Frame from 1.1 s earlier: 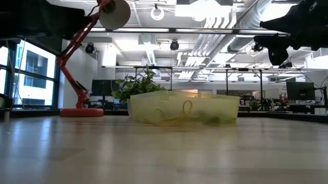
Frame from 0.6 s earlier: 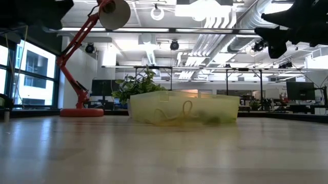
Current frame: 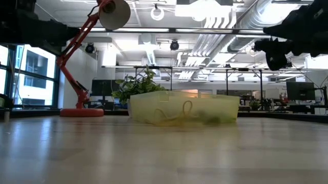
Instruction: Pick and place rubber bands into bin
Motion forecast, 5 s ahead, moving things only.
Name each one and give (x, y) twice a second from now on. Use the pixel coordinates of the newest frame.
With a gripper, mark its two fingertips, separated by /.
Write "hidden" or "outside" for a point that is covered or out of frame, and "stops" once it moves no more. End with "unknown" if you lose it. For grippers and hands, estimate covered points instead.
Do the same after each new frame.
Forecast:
robot's left gripper: (82, 27)/(70, 24) (82, 27)/(71, 24) (82, 27)/(71, 24) (82, 27)/(71, 24) (82, 27)/(71, 24) (82, 27)/(71, 24) (83, 27)/(71, 24) (89, 35)/(82, 33) (90, 37)/(85, 35) (87, 30)/(80, 34) (87, 30)/(80, 34)
robot's right gripper: (264, 32)/(255, 43) (257, 42)/(252, 51) stops

